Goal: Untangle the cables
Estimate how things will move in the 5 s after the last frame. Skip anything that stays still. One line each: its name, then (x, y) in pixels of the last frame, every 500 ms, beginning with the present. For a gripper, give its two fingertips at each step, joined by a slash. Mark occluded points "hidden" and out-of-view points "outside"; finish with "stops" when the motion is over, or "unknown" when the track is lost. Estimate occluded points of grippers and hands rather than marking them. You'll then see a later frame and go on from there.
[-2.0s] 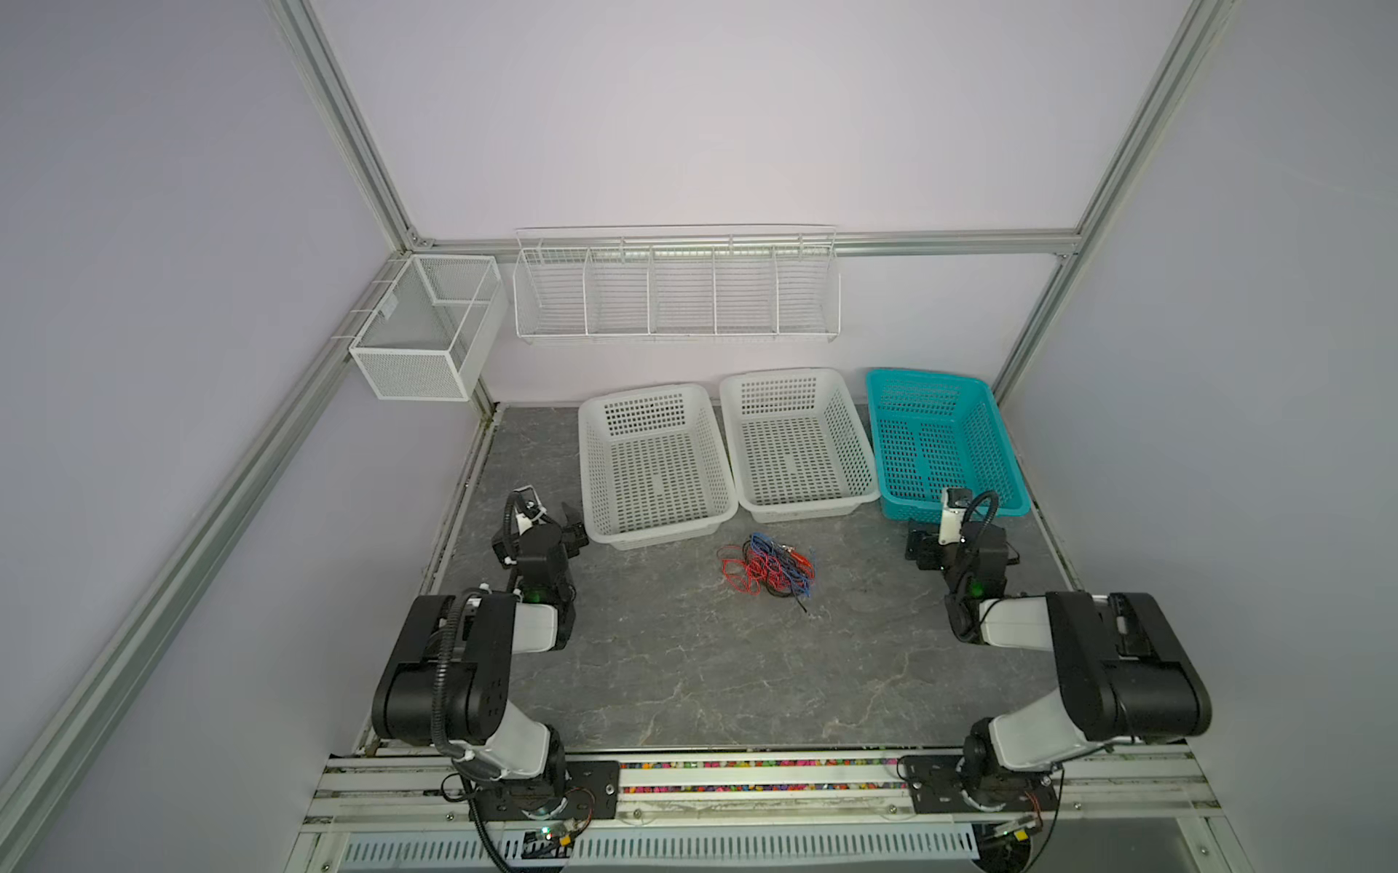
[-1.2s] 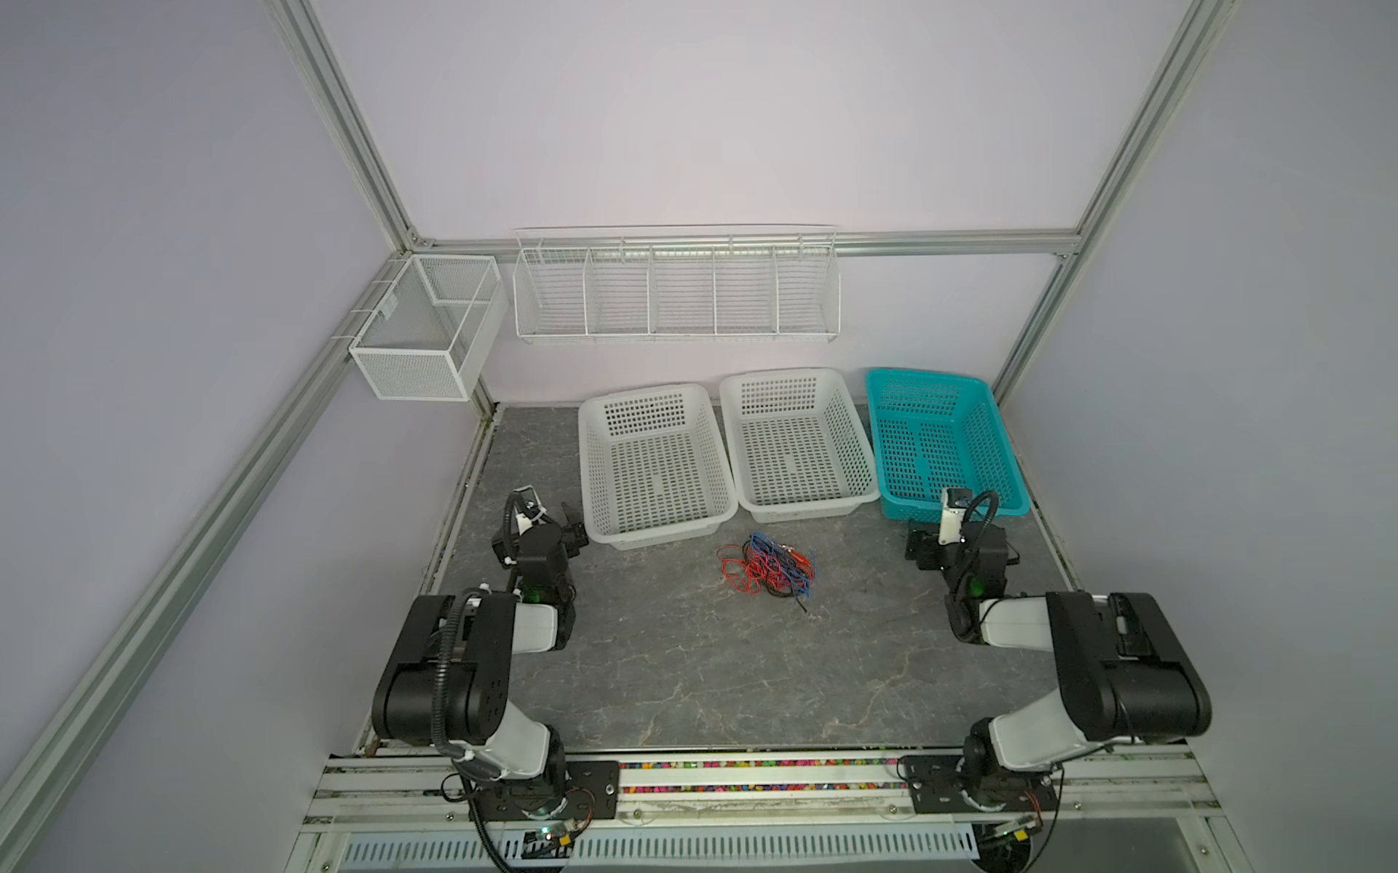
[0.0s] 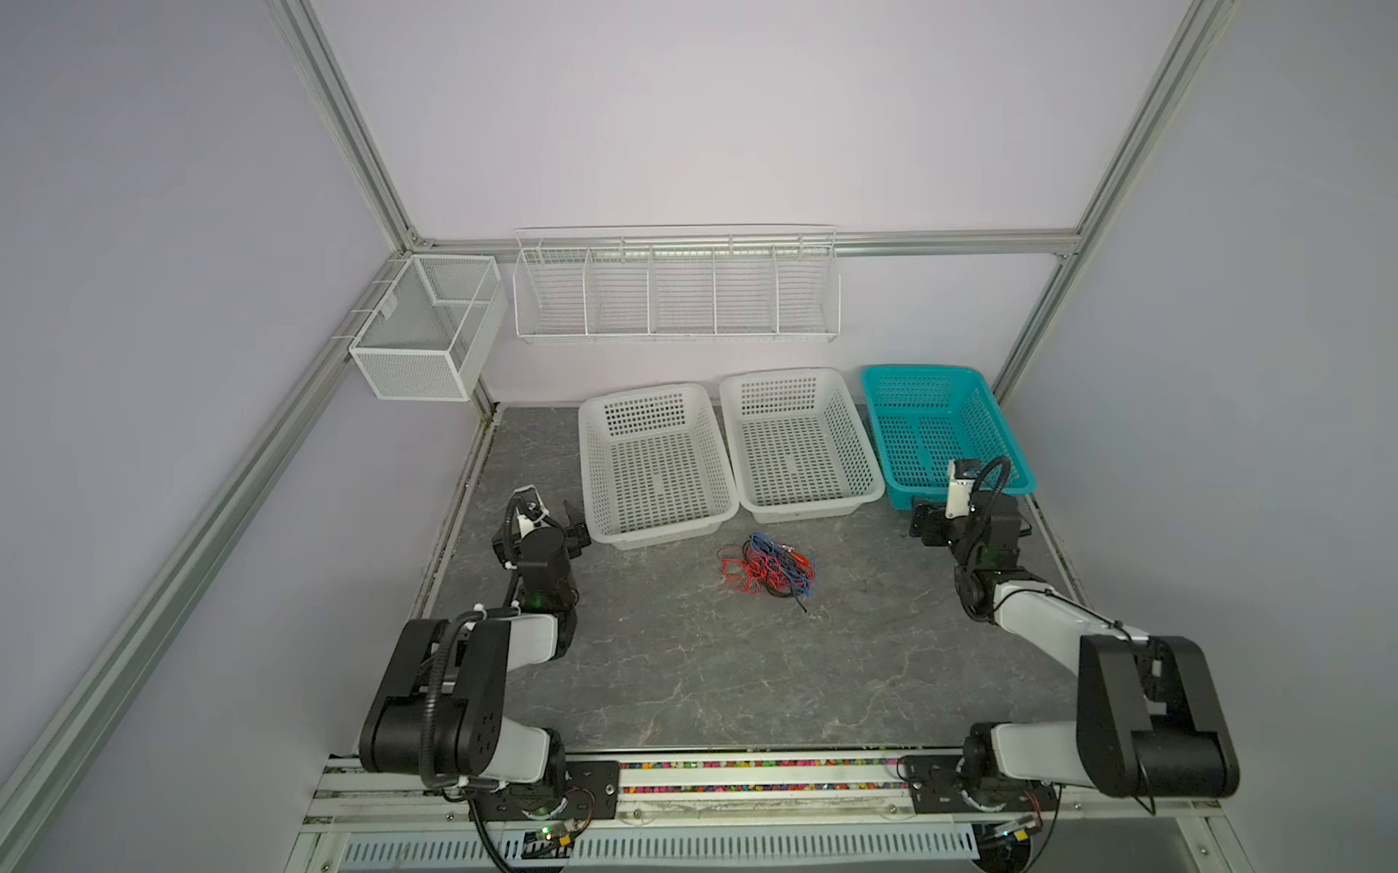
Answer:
blue cable: (778, 565) (778, 565) (778, 565) (778, 565) (779, 569) (780, 570) (791, 578) (778, 565) (781, 555) (778, 535) (810, 541)
black cable: (775, 570) (775, 570) (775, 570) (775, 570) (775, 573) (775, 574) (767, 576) (758, 570) (763, 561) (754, 541) (764, 545)
black cable: (780, 574) (780, 574) (780, 574) (780, 574) (780, 574) (780, 574) (771, 572) (765, 561) (768, 549) (768, 526) (795, 529)
robot's left gripper: (508, 523)/(564, 506) (495, 517)/(554, 494) (623, 522)/(680, 528) (687, 546)/(735, 559) (681, 549)/(728, 561) (675, 546)/(726, 557) (685, 545)/(735, 560) (723, 546)/(754, 559) (742, 548)/(744, 549) (707, 549)/(709, 549) (703, 558)/(705, 559)
robot's right gripper: (913, 499)/(961, 499) (898, 521)/(946, 520) (846, 531)/(893, 521) (763, 541)/(803, 522) (738, 550)/(768, 531) (756, 547)/(763, 542) (758, 540)/(761, 539) (746, 535)/(748, 533) (757, 526)/(759, 525) (820, 513)/(824, 511) (881, 519)/(884, 518)

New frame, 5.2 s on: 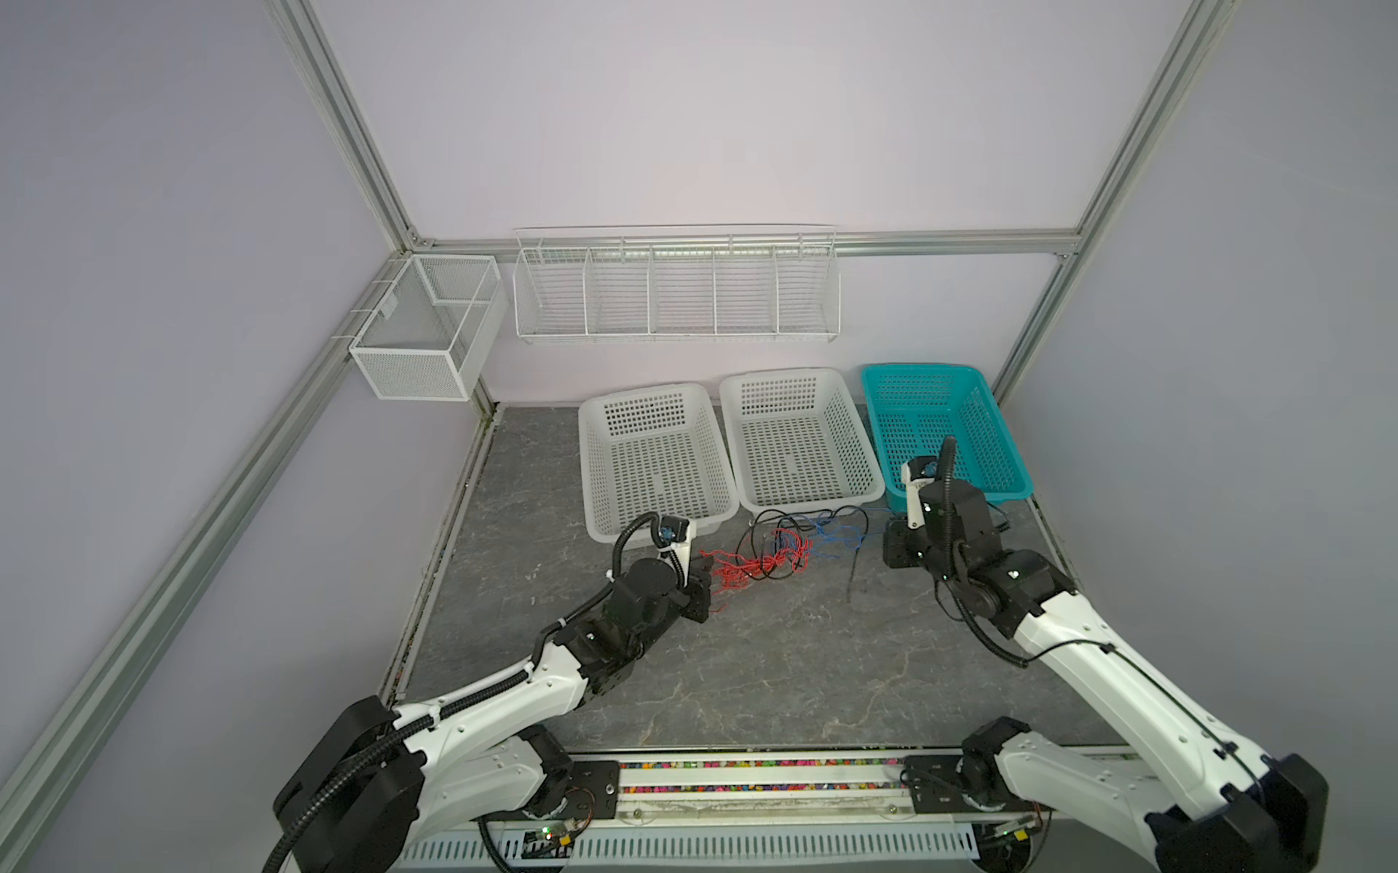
red cable: (758, 565) (754, 577) (744, 582) (735, 589) (742, 584) (759, 570) (762, 579) (768, 598) stops
blue cable: (821, 543) (794, 552) (771, 554) (756, 556) (763, 551) (783, 542) (789, 568) (819, 606) (832, 624) stops
black cable: (767, 546) (757, 559) (744, 561) (734, 565) (741, 559) (759, 554) (768, 568) (786, 585) stops
black cable: (804, 530) (796, 547) (783, 546) (771, 545) (777, 541) (789, 535) (790, 551) (804, 570) (810, 578) (809, 578) (800, 574)
robot's left gripper: (705, 559)/(707, 560) (701, 569)/(719, 577) (711, 553)/(744, 570) (734, 554)/(751, 563) (751, 555)/(752, 556) (738, 553)/(742, 556) (736, 551)/(758, 571) (746, 537)/(764, 555) (749, 534)/(771, 559) (745, 541)/(769, 568) (738, 545)/(763, 571)
robot's right gripper: (895, 521)/(897, 521) (860, 529)/(862, 528) (811, 533)/(813, 532) (798, 536)/(799, 534) (805, 527)/(807, 526) (831, 523)/(833, 522) (813, 534)/(817, 531) (808, 536)/(813, 531) (834, 558)/(856, 549) (815, 592)/(834, 581) (815, 588)/(817, 587)

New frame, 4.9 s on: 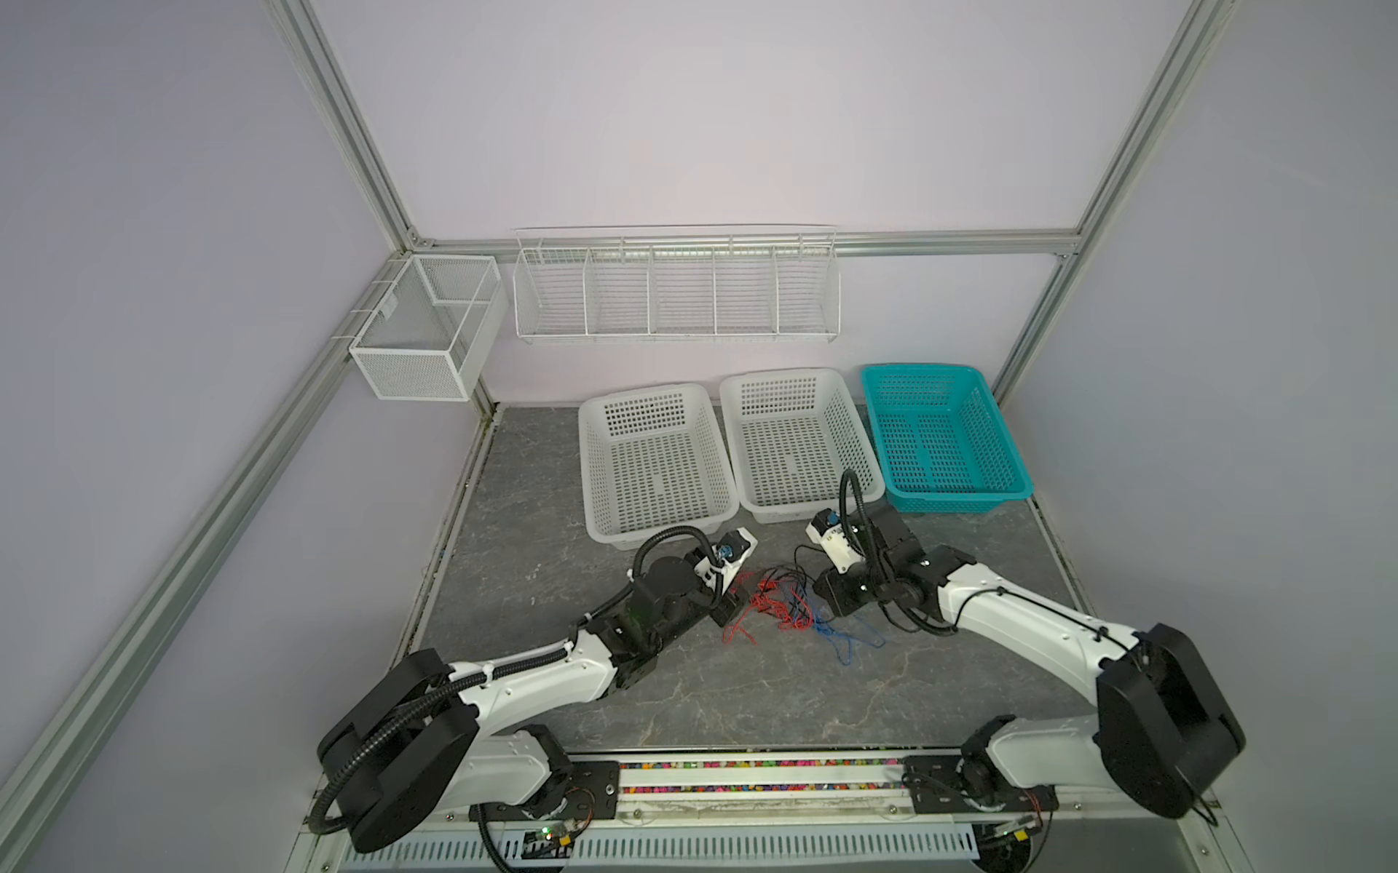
red cable: (771, 605) (765, 596) (759, 587) (756, 559) (761, 561) (764, 561) (768, 561) (763, 562) (751, 566) (751, 573) (751, 581)
blue cable: (832, 626) (808, 631) (785, 636) (756, 635) (756, 633) (756, 633) (757, 633) (759, 634) (778, 624) (809, 604) (822, 596)
black cable: (784, 591) (792, 589) (800, 587) (784, 578) (790, 593) (793, 598) (794, 602) (778, 597) (746, 587) (724, 581) (704, 560)
black cable: (802, 576) (790, 560) (778, 544) (771, 517) (778, 499) (780, 492) (783, 486) (804, 477) (841, 485) (865, 513) (881, 535)
robot's left gripper: (738, 545)/(763, 572) (740, 542)/(765, 569) (741, 540)/(768, 565) (737, 539)/(764, 561) (730, 542)/(756, 564) (720, 543)/(749, 566) (746, 541)/(774, 567) (744, 546)/(746, 547) (686, 547)/(688, 548) (672, 549)/(674, 550) (647, 536)/(649, 537)
robot's right gripper: (814, 589)/(818, 587) (799, 539)/(801, 538) (775, 518)/(776, 516) (776, 480)/(777, 478) (794, 455)/(796, 453) (802, 445)/(804, 442) (794, 445)/(796, 443) (836, 419)/(838, 418) (937, 434)/(940, 433) (993, 484)/(996, 484) (1022, 507)/(1025, 508)

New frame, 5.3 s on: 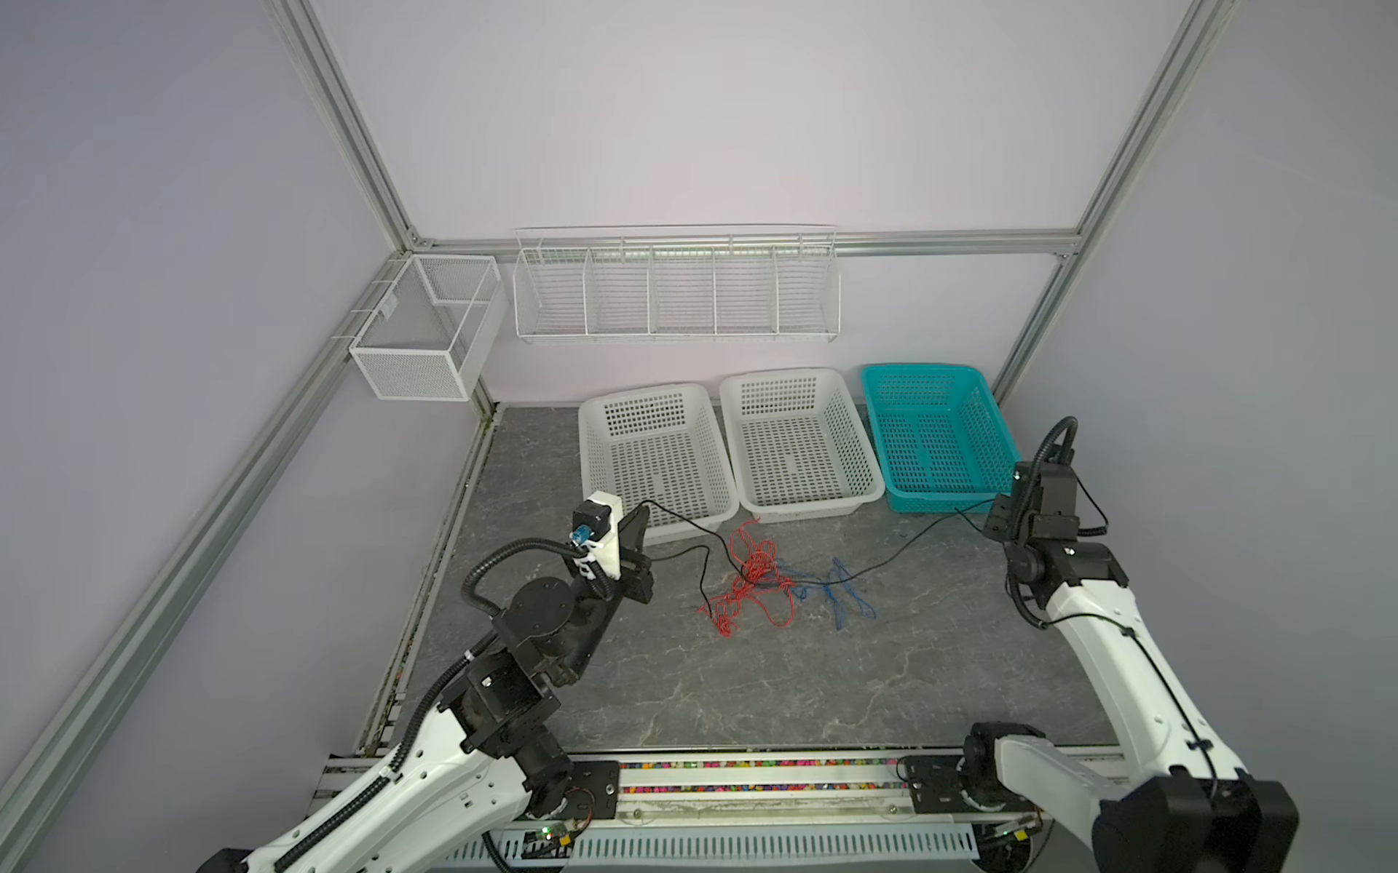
black cable: (690, 546) (662, 515) (675, 496) (670, 474) (677, 486) (677, 492) (664, 483) (654, 480) (642, 474) stops
black cable: (891, 550) (900, 554) (892, 551) (884, 541) (867, 536) (854, 536) (846, 537) (838, 535) (831, 520) (828, 508) (826, 502)
robot's left gripper: (642, 508)/(645, 509) (615, 467)/(618, 467) (631, 426)/(634, 427) (609, 380)/(611, 381) (631, 419)/(633, 419) (626, 437)/(628, 437) (610, 453)/(622, 453) (621, 434)/(675, 440) (697, 452)/(746, 469) (793, 496)/(832, 531) (815, 502)/(839, 524)
robot's right gripper: (1027, 512)/(1030, 512) (1026, 511)/(1029, 512) (992, 510)/(995, 511) (972, 495)/(974, 496) (910, 500)/(913, 499) (890, 499)/(893, 498) (880, 503)/(883, 501) (868, 504)/(872, 503) (864, 470)/(866, 469) (861, 455)/(864, 453) (862, 454)/(865, 452)

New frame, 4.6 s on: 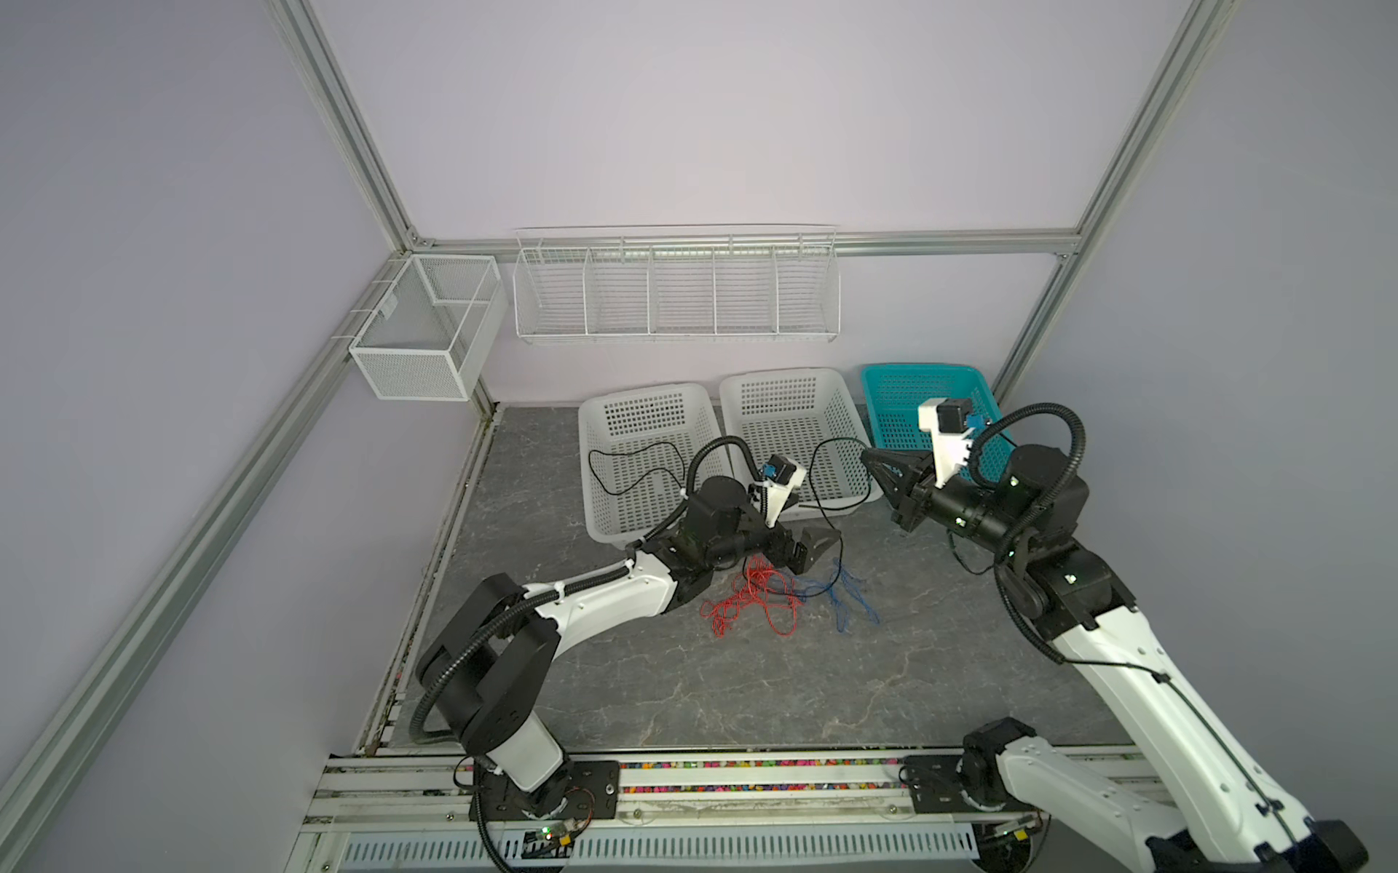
black cable: (828, 506) (826, 501) (825, 488) (824, 473) (808, 437) (782, 413) (699, 390) (676, 440) (665, 470) stops
robot's left gripper: (799, 500)/(837, 535) (820, 505)/(835, 518) (820, 498)/(822, 499) (818, 459)/(819, 460) (788, 429)/(790, 430) (744, 399)/(746, 400) (669, 386)/(671, 387) (667, 459)/(669, 459) (651, 480)/(676, 481) (666, 463)/(714, 466) (747, 488)/(790, 508)
robot's right gripper: (861, 455)/(864, 453) (863, 453)/(866, 451) (866, 472)/(876, 468) (858, 514)/(893, 508) (850, 530)/(894, 526) (846, 537)/(891, 533) (843, 538)/(887, 534) (837, 541)/(879, 536) (813, 537)/(849, 525) (826, 556)/(863, 545) (844, 587)/(867, 585)

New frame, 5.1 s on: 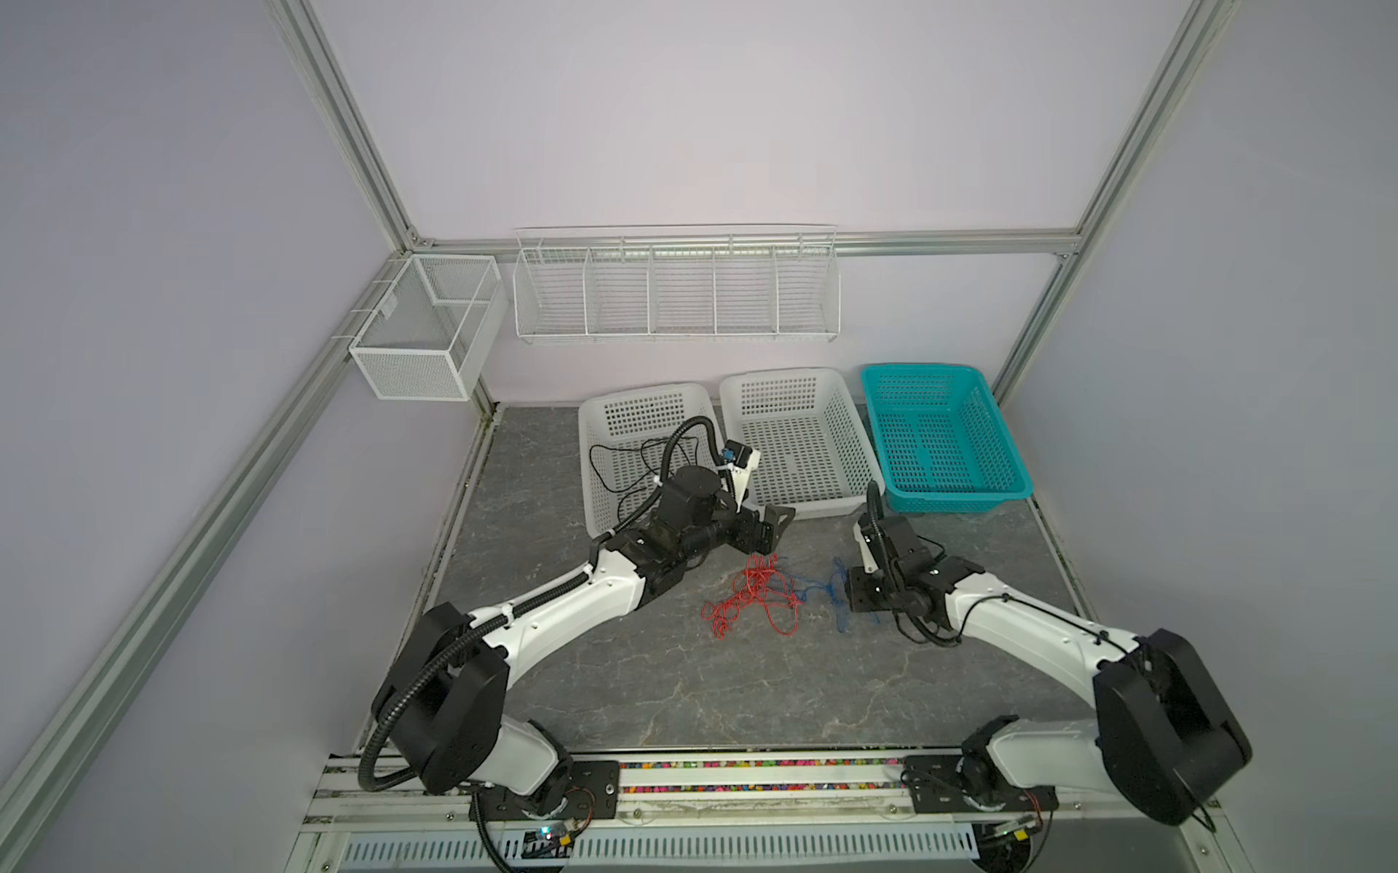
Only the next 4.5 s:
blue cable: (828, 594) (821, 577) (837, 562) (846, 550) (843, 542) (841, 544) (841, 547) (843, 539) (832, 533) (828, 530)
robot's left gripper: (750, 494)/(793, 514) (764, 511)/(804, 535) (774, 529)/(811, 556) (789, 552)/(821, 581) (799, 560)/(825, 583) (809, 563)/(812, 565) (805, 561)/(807, 563) (797, 542)/(799, 543) stops
robot's right gripper: (847, 589)/(863, 587) (857, 573)/(860, 572) (858, 556)/(860, 556) (864, 548)/(866, 548) (857, 533)/(859, 533) (854, 529)/(857, 528) (880, 521)/(883, 521) (922, 524)/(924, 524) (890, 522)/(892, 521) (863, 519)/(866, 518)

